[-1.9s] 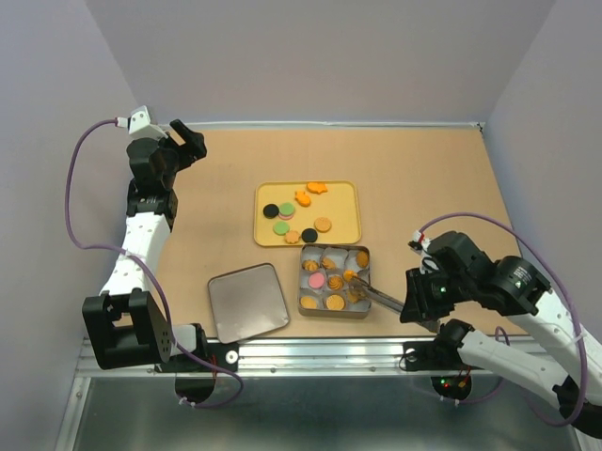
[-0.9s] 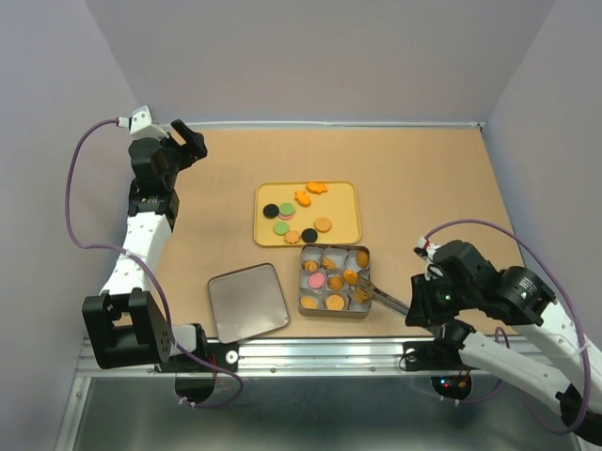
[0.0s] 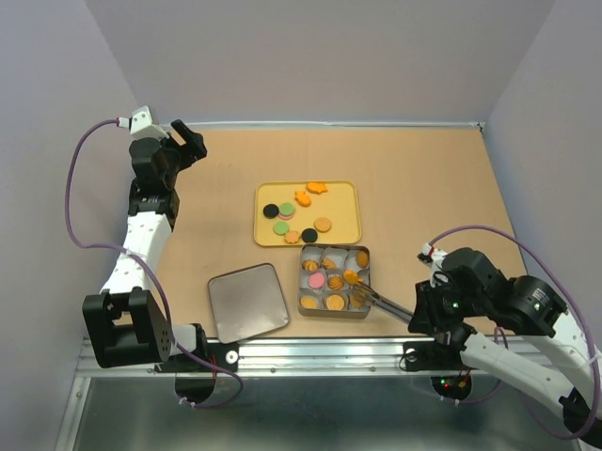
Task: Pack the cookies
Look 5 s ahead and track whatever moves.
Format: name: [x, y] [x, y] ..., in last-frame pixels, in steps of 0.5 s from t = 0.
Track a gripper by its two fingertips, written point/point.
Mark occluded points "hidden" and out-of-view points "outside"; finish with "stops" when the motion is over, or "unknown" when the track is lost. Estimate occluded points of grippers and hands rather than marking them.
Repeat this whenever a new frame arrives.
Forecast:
metal tongs: [398, 312] [396, 311] [400, 266] [388, 212] [397, 225] [402, 231] stops
square metal tin lid: [248, 303] [248, 303] [248, 303] [248, 303] [248, 303] [248, 303] [248, 303] [248, 303] [248, 303] [246, 299] [245, 214]
robot's left gripper: [174, 147]/[200, 135] [174, 147]/[200, 135] [175, 147]/[201, 135] [175, 146]/[201, 135] [176, 146]/[202, 135] [180, 153]/[206, 141] [250, 210]/[274, 202] [268, 275]/[286, 271] [273, 282]/[289, 279] [283, 283]/[283, 283] [278, 197]/[278, 197]
robot's right gripper: [408, 329]/[414, 326] [406, 331]/[418, 326] [406, 287]/[421, 284] [382, 221]/[399, 224] [393, 230]/[409, 236] [384, 237]/[412, 247] [398, 195]/[428, 210] [403, 204]/[433, 218] [403, 216]/[433, 230] [403, 219]/[433, 233] [400, 202]/[430, 215]

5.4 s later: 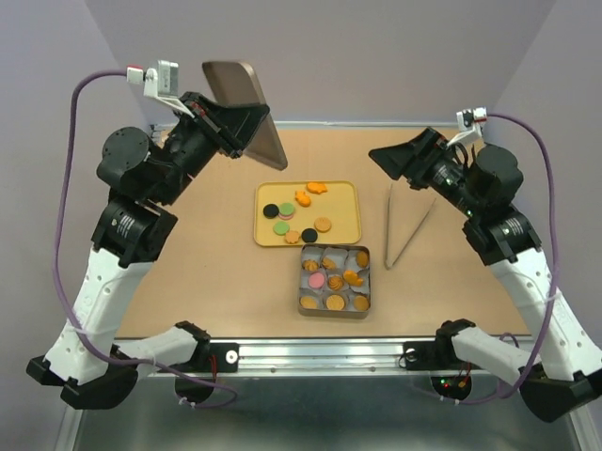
square metal tin lid: [246, 114] [312, 107] [315, 127] [318, 127] [320, 125] [320, 125] [320, 122] [327, 121] [336, 138] [343, 172] [353, 232]
robot's left gripper: [270, 105]/[270, 105] [295, 108]/[295, 108] [296, 116]/[296, 116] [298, 103]/[298, 103] [299, 102]/[299, 102] [299, 107]/[299, 107] [297, 104]/[297, 104] [287, 104]/[284, 103] [284, 135]/[279, 138] [261, 152]/[272, 156] [243, 178]/[259, 178]
robot's right gripper: [370, 150]/[387, 156] [353, 116]/[337, 121] [366, 102]/[343, 119] [358, 112]/[336, 127] [355, 120]/[336, 133] [352, 126]/[334, 137] [342, 127]/[331, 135] [352, 117]/[349, 119] [359, 132]/[356, 133] [364, 150]/[363, 150] [362, 234]/[363, 235]

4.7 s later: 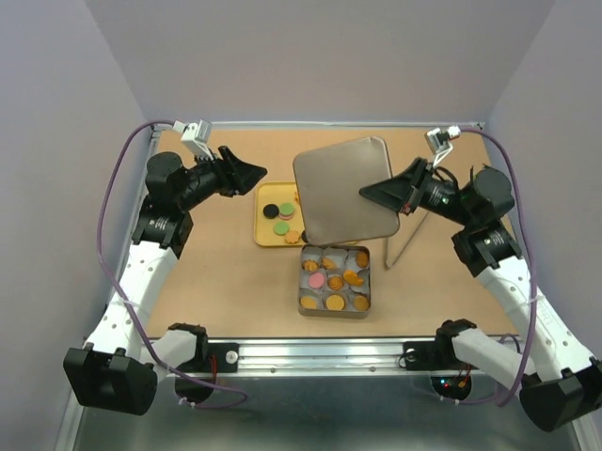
square metal tin lid: [346, 191] [358, 267] [357, 270] [352, 274] [346, 279] [346, 283] [347, 288] [346, 291] [343, 292] stops
robot's left gripper: [252, 168]/[266, 169] [244, 201]/[261, 200] [280, 238]/[295, 237] [294, 255]/[307, 253] [297, 259]/[310, 257] [298, 258]/[310, 257] [298, 258]/[310, 257] [298, 262]/[310, 260] [295, 262]/[307, 261] [282, 238]/[295, 236] [293, 268]/[305, 269]
robot's right gripper: [361, 184]/[361, 184] [363, 259]/[364, 260] [365, 266]/[366, 267] [365, 269]/[365, 270] [359, 269]/[367, 281] [365, 274]/[379, 288] [376, 286]/[388, 296] [376, 280]/[381, 284] [373, 272]/[376, 275] [372, 270]/[374, 272] [371, 267]/[372, 269]

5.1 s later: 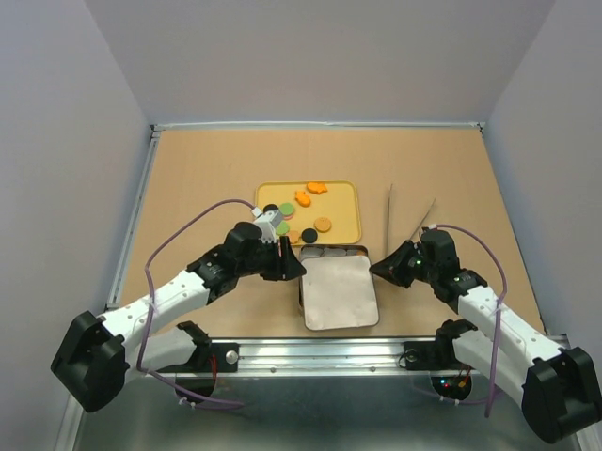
square metal tin lid: [340, 292] [337, 287] [335, 282] [336, 275] [334, 271] [332, 267] stops
square cookie tin with paper cups: [335, 281] [335, 281] [335, 280] [335, 278] [333, 275] [331, 271] stops
robot's left gripper: [294, 269]/[306, 270] [294, 279]/[307, 280] [297, 262]/[311, 263] [302, 253]/[315, 254] [301, 246]/[315, 247] [302, 240]/[314, 239] [297, 240]/[310, 238] [252, 188]/[269, 186] [189, 221]/[208, 212] [177, 218]/[195, 210] [177, 215]/[206, 207]
robot's right gripper: [371, 267]/[372, 269] [370, 265]/[371, 266] [369, 261]/[370, 263] [369, 249]/[370, 251] [369, 244]/[370, 245] [367, 242]/[368, 243] [365, 238]/[371, 242] [375, 198]/[392, 205] [398, 184]/[421, 197] [401, 190]/[425, 203] [399, 201]/[428, 211]

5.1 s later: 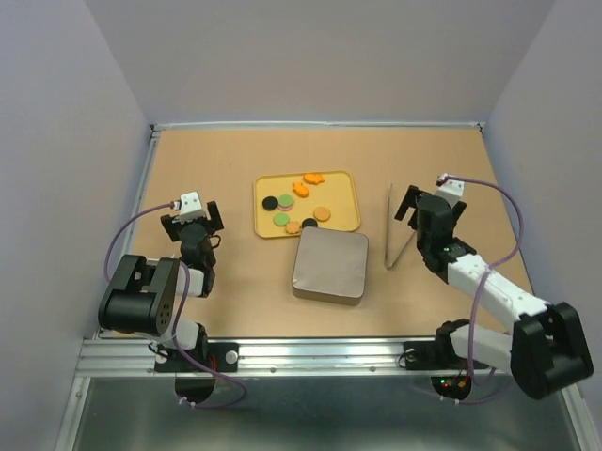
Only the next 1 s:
robot's right gripper: [410, 202]/[440, 212] [425, 222]/[455, 232] [421, 213]/[450, 221]

